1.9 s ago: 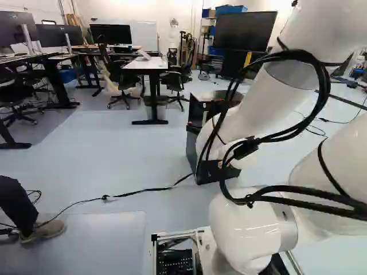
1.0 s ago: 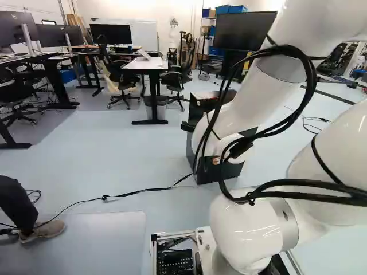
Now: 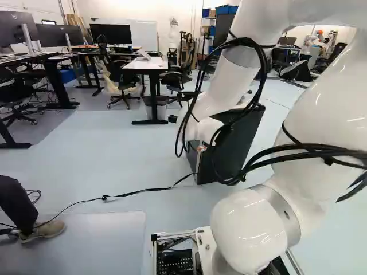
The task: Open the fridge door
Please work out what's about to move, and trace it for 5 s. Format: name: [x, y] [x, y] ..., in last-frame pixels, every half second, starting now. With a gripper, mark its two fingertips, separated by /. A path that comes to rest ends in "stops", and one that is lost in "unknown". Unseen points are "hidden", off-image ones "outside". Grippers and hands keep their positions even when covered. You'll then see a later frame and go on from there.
robot gripper: [218, 121]/[199, 110] [212, 118]/[194, 105] [209, 116]/[191, 103] [209, 118]/[191, 103] [210, 123]/[193, 107] [212, 131]/[197, 114] [212, 131]/[198, 114] [214, 128]/[200, 112] [216, 126]/[202, 111] [217, 125]/[203, 111] [219, 125]/[205, 111]

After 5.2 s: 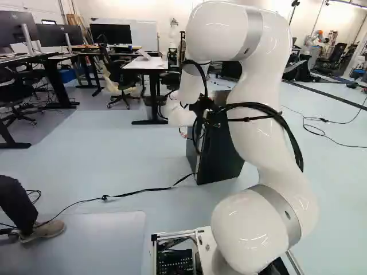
black mini fridge door: [226, 146] [226, 146] [226, 146] [227, 148] [234, 154] [243, 158] [254, 161] [262, 163] [265, 164] stops
robot gripper: [219, 125]/[205, 111] [220, 126]/[207, 111] [221, 128]/[208, 111] [225, 131]/[213, 110] [235, 144]/[227, 110] [244, 158]/[239, 120] [252, 172]/[252, 130] [257, 173]/[261, 132] [261, 166]/[267, 128] [263, 159]/[270, 123] [268, 152]/[275, 118]

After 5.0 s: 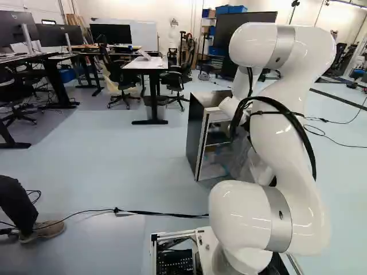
black mini fridge door: [266, 164] [271, 164] [275, 164] stops
robot gripper: [268, 152]/[275, 118] [278, 148]/[284, 115] [287, 145]/[291, 113] [287, 142]/[290, 111] [283, 138]/[284, 108] [278, 134]/[277, 106] [275, 132]/[272, 105] [272, 132]/[267, 106] [270, 131]/[261, 106] [266, 131]/[256, 107] [261, 131]/[249, 110]

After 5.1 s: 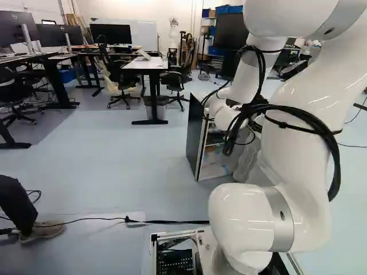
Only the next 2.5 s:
robot gripper: [260, 131]/[248, 110] [254, 131]/[239, 114] [247, 132]/[230, 117] [240, 132]/[221, 121] [238, 135]/[219, 125] [236, 137]/[217, 128]

